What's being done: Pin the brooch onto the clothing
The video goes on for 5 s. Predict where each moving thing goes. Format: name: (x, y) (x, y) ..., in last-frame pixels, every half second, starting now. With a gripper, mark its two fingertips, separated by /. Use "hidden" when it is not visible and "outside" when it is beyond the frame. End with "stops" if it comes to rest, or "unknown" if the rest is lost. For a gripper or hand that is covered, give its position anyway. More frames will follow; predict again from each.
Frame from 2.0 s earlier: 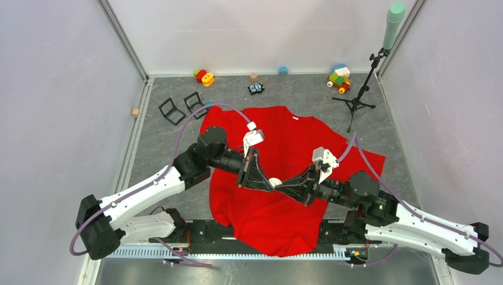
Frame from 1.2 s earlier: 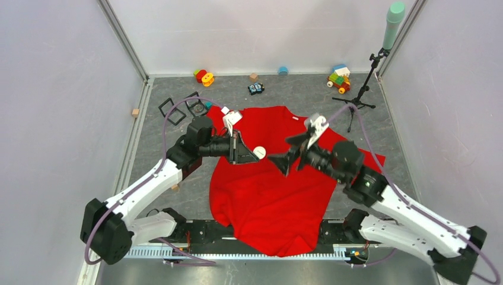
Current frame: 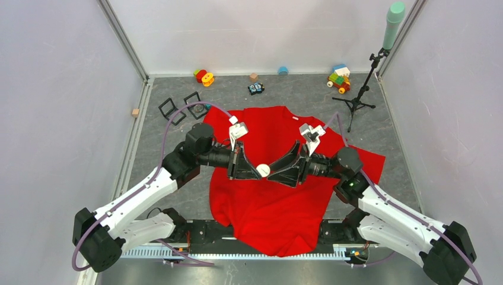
round white brooch: (263, 170) (263, 170) (263, 171) (263, 173) (261, 168) (261, 163) (271, 148) (275, 139) (274, 139) (273, 141) (284, 149)
robot's left gripper: (261, 177)/(261, 177) (261, 177)/(261, 177) (262, 178)/(262, 178) (262, 181)/(262, 181) (261, 179)/(261, 179) (259, 170)/(259, 170) (279, 144)/(279, 144) (274, 147)/(274, 147) (274, 146)/(274, 146) (273, 148)/(273, 148) (284, 162)/(284, 162)
robot's right gripper: (267, 176)/(267, 168) (265, 172)/(265, 168) (264, 171)/(264, 169) (263, 172)/(263, 172) (266, 174)/(269, 168) (288, 151)/(305, 141) (310, 156)/(325, 152) (305, 156)/(313, 155) (306, 154)/(310, 153) (307, 155)/(307, 155) (306, 151)/(312, 150)

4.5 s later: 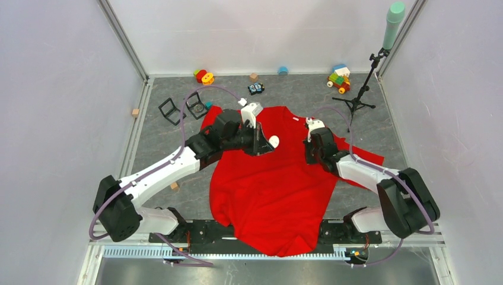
round white brooch: (273, 142) (285, 150) (291, 154) (296, 155) (299, 157) (300, 157) (301, 158) (303, 160) (305, 162) (304, 164) (299, 167)
robot's left gripper: (274, 149)/(274, 149) (285, 162)/(285, 162) (293, 160)/(293, 160) (296, 161)/(296, 161) (298, 163)/(298, 163) (300, 163)/(300, 163) (301, 166)/(301, 166) (305, 168)/(305, 168) (307, 168)/(307, 168) (308, 171)/(308, 171) (300, 175)/(300, 175)
robot's right gripper: (307, 154)/(307, 154) (306, 152)/(312, 151) (305, 154)/(307, 154) (306, 156)/(306, 156) (303, 157)/(303, 157) (301, 161)/(301, 161) (302, 162)/(304, 161) (305, 159)/(320, 154) (310, 168)/(315, 167) (311, 169)/(312, 169) (299, 175)/(314, 166)

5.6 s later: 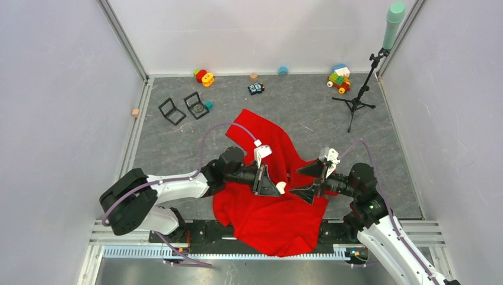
round white brooch: (281, 187) (278, 193) (280, 198) (280, 202) (280, 205) (279, 207) stops
robot's left gripper: (280, 194)/(280, 194) (277, 200)/(277, 200) (278, 205)/(278, 205) (279, 209)/(279, 209) (278, 212)/(278, 212) (277, 214)/(277, 214) stops
robot's right gripper: (290, 190)/(295, 172) (287, 198)/(288, 184) (283, 202)/(282, 194) (281, 202)/(280, 199) (280, 204)/(279, 203) (279, 207)/(279, 205) stops

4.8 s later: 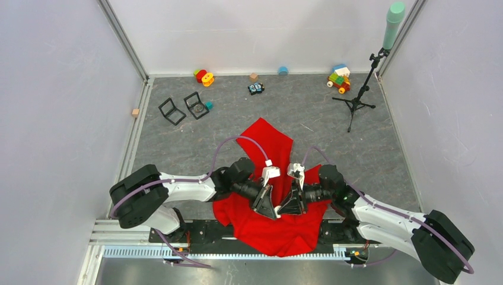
round white brooch: (277, 211) (276, 206) (276, 202) (277, 199) (276, 207) (275, 219) stops
robot's left gripper: (276, 218)/(276, 218) (275, 214)/(275, 214) (275, 210)/(275, 210) (276, 205)/(276, 205) (274, 201)/(280, 208) (248, 159)/(263, 163) (205, 117)/(223, 110) (195, 107)/(208, 102) (192, 112)/(204, 107) stops
robot's right gripper: (277, 211)/(277, 209) (277, 205)/(277, 204) (277, 201)/(277, 200) (279, 197)/(279, 195) (282, 196)/(290, 183) (295, 165)/(313, 155) (298, 170)/(318, 162) stops

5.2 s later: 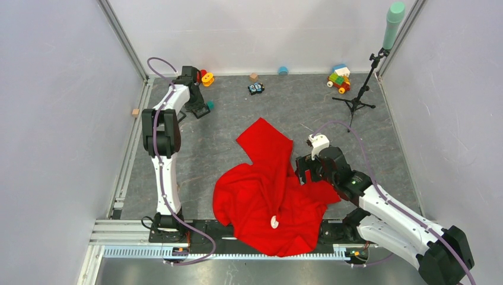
round white brooch: (198, 109) hidden hidden hidden (263, 187) (266, 194) (266, 190) (268, 179) (272, 170) (276, 162) (278, 159)
robot's left gripper: (193, 111)/(201, 108) (193, 116)/(201, 113) (215, 128)/(223, 125) (254, 171)/(258, 171) (261, 190)/(260, 191) (264, 195)/(263, 196) (265, 196)/(265, 197) (267, 175)/(270, 184) (279, 174)/(282, 180) (280, 166)/(281, 168) (280, 164)/(280, 165)
robot's right gripper: (297, 171)/(316, 164) (296, 171)/(315, 163) (287, 176)/(302, 163) (278, 185)/(283, 163) (272, 196)/(270, 178) (269, 198)/(267, 186) (268, 195)/(268, 195) (271, 175)/(271, 175) (281, 161)/(281, 161) stops

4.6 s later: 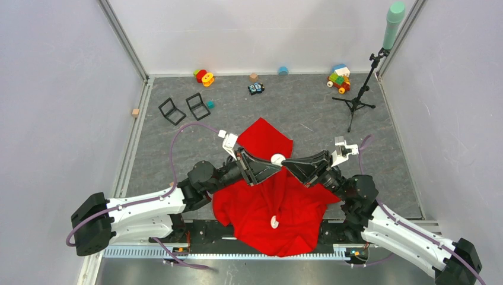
round white brooch: (277, 160) (278, 159) (274, 165) (271, 190) (272, 198) (273, 201) (272, 189) (272, 175) (271, 173) (271, 175) (266, 170)
robot's left gripper: (279, 165)/(281, 166) (280, 164)/(280, 164) (274, 171)/(274, 171) (269, 196)/(269, 196) (270, 204)/(270, 204) (270, 205)/(270, 205) (269, 193)/(274, 201) (271, 179)/(274, 183) (271, 175)/(272, 177) (271, 176)/(272, 176) (267, 173)/(267, 173)
robot's right gripper: (282, 160)/(282, 160) (282, 160)/(282, 160) (278, 163)/(285, 155) (276, 177)/(281, 166) (272, 194)/(273, 186) (270, 195)/(270, 191) (270, 185)/(270, 185) (274, 165)/(274, 165) (273, 165)/(273, 165) (272, 169)/(272, 169) (271, 166)/(277, 158)

